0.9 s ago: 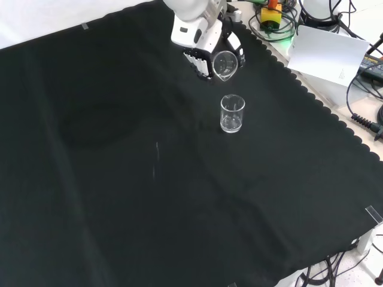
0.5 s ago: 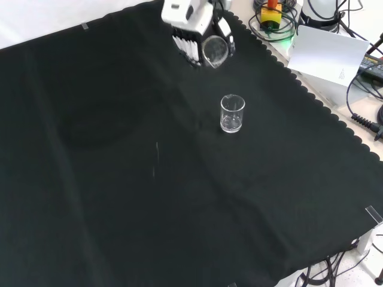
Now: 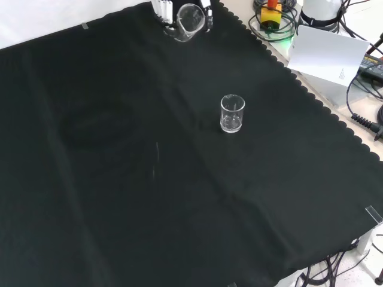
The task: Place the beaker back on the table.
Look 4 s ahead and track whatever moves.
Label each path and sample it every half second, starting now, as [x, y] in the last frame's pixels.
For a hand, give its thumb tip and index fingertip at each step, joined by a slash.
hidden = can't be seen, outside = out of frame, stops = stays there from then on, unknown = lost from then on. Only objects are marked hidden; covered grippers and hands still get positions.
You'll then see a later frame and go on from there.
clear glass beaker: [189, 23] [189, 63] [184, 85] [175, 94] [168, 104] [167, 107] [165, 108] [160, 114] [156, 118]
five-fingered robot hand: [208, 30]/[173, 27] [209, 67]/[175, 70] [202, 88]/[169, 90] [193, 98]/[160, 98] [186, 107]/[153, 107] [184, 111]/[151, 110] [183, 112]/[148, 111] [176, 114]/[141, 114] [171, 115]/[135, 116]

